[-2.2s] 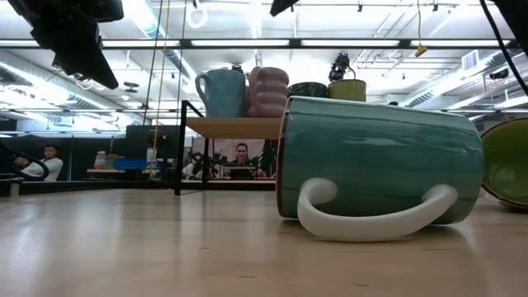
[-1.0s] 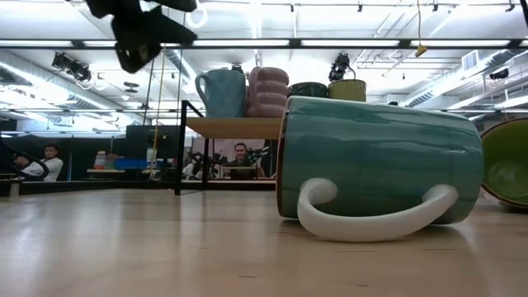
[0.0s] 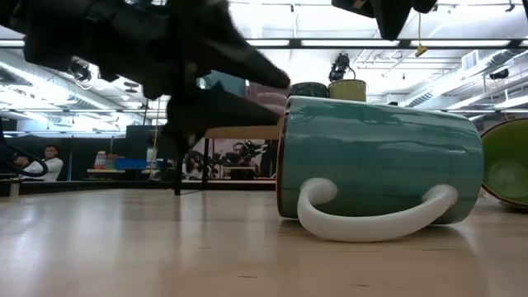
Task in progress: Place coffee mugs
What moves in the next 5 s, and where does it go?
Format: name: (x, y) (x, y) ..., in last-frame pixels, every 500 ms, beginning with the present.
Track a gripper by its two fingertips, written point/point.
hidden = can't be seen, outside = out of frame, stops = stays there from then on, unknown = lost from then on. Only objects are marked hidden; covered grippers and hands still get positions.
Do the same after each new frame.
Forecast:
teal mug with white handle: (380, 164) (385, 167) (371, 163) (259, 124) (147, 121) (62, 116) (78, 110) (76, 136) (91, 140) (100, 142) (100, 142)
robot's left gripper: (277, 118)/(286, 83) (336, 147)/(353, 114) (336, 123)/(339, 117) (233, 77)/(235, 72) (102, 77)/(101, 72) (59, 48)/(58, 43) (76, 68)/(76, 65) (72, 98)/(71, 94) (95, 97)/(94, 87) (112, 96)/(110, 74) (126, 26)/outside
robot's right gripper: (425, 12)/(395, 37) (416, 1)/(386, 30) outside/(399, 24) outside/(393, 14) outside outside outside outside outside outside outside

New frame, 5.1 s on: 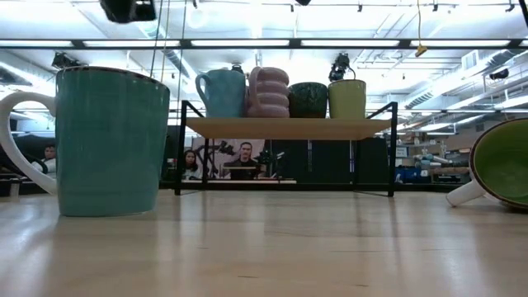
teal mug with white handle: (100, 142) (107, 141) (115, 141) (124, 140) (141, 140) (144, 139) (144, 139) (144, 139) (145, 139) (160, 139) (194, 128)
robot's left gripper: (121, 22)/outside (95, 77)/(88, 73) (93, 127)/(88, 129) (93, 120)/(84, 109) (85, 115)/(71, 102) (70, 122)/(55, 114) (64, 124)/(49, 118) (68, 124)/(54, 119) (70, 124)/(57, 119) (88, 126)/(78, 122) (96, 125)/(88, 120)
robot's right gripper: outside outside outside outside outside outside (192, 12)/(194, 30) outside/(189, 12) (194, 15)/(195, 33) (185, 86)/(187, 94) (195, 103)/(197, 108)

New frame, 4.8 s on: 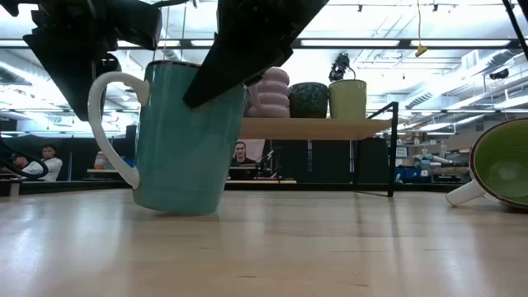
teal mug with white handle: (179, 138) (217, 113) (256, 88) (284, 73) (298, 75) (312, 76) (315, 78) (315, 79) (313, 81) (312, 88) (310, 89)
robot's left gripper: (95, 126)/(87, 121) (97, 125)/(88, 121) (109, 124)/(99, 120) (164, 112)/(157, 104) (187, 115)/(186, 109) (195, 120)/(197, 115) (200, 120)/(202, 115) (202, 119)/(205, 114) stops
robot's right gripper: (195, 101)/(196, 106) (206, 111)/(206, 113) (263, 84)/(260, 85) (318, 28)/(315, 29) (329, 37)/(326, 36) (332, 64)/(329, 64) (333, 65)/(330, 65) (333, 67)/(330, 67) (330, 66)/(325, 65) (328, 75)/(321, 74) (324, 77)/(317, 74)

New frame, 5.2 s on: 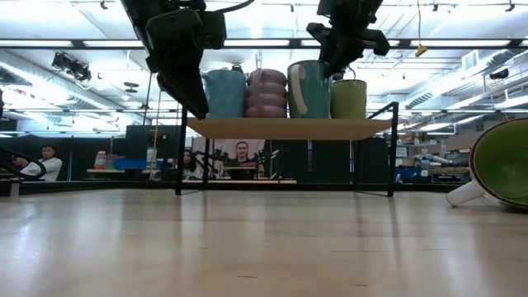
robot's right gripper: (324, 77)/(317, 74) (319, 74)/(312, 72) (319, 74)/(310, 71) (314, 62)/(306, 58) (318, 6)/(311, 9) outside (458, 0)/(450, 23) (507, 67)/(498, 78) (512, 99)/(504, 105) (521, 121)/(510, 119) (493, 100)/(488, 101)

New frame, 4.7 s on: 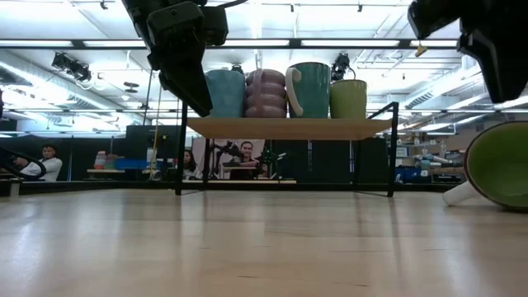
lime green and white mug: (507, 167) (504, 166) (504, 166) (504, 166) (504, 166) (504, 166) (515, 166) (523, 161) (526, 156) (504, 123) (466, 70)
robot's right gripper: (512, 103)/(502, 104) (488, 100)/(483, 101) (483, 114)/(476, 114) (478, 114)/(470, 114) (491, 110)/(478, 110) (500, 132)/(487, 128) (505, 147)/(493, 140) (507, 143)/(501, 138) (524, 135)/(523, 134) (498, 104)/(496, 104) (401, 33)/(397, 35)

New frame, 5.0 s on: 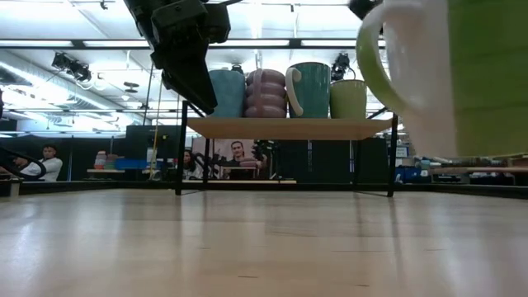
lime green and white mug: (466, 70) (439, 104) (412, 133) (390, 139) (368, 146) (353, 152) (367, 154) stops
robot's right gripper: (401, 33)/(397, 35) (388, 71)/(382, 71) (375, 77)/(367, 78) (366, 83)/(358, 83) (361, 86)/(344, 88) (353, 92)/(336, 93) (354, 79)/(337, 81) (357, 10)/(343, 39) (343, 20)/(337, 56) (352, 97)/(347, 119) (353, 122)/(349, 137)

